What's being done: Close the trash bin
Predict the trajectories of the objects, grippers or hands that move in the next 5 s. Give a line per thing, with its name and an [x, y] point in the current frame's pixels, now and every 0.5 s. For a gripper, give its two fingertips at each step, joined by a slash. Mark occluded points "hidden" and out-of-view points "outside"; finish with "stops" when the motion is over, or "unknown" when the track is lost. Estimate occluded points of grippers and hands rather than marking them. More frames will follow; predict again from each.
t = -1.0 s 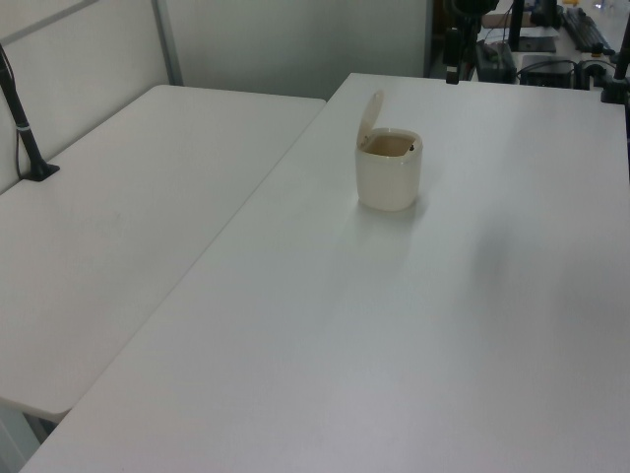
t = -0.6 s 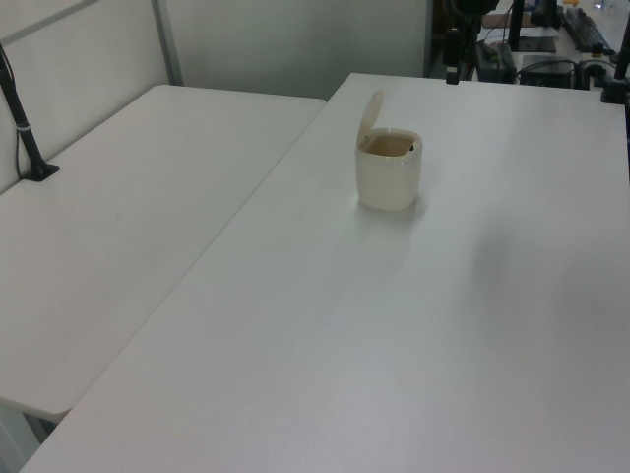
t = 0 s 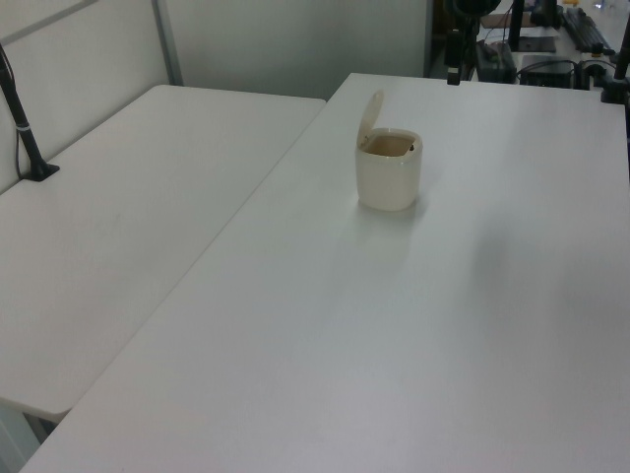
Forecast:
cream trash bin lid: [370, 117] [370, 117] [370, 117] [370, 117] [370, 117] [374, 122] [385, 135] [388, 142] stops
gripper: [465, 64]/[453, 84] [460, 78]/[457, 84] [423, 75]/[422, 77] [380, 73]/[380, 74] [360, 78]/[360, 78] [375, 103]/[375, 103] [399, 129]/[399, 129] [402, 141]/[402, 141] [400, 133]/[400, 134] [426, 100]/[425, 102] [463, 78]/[461, 85]

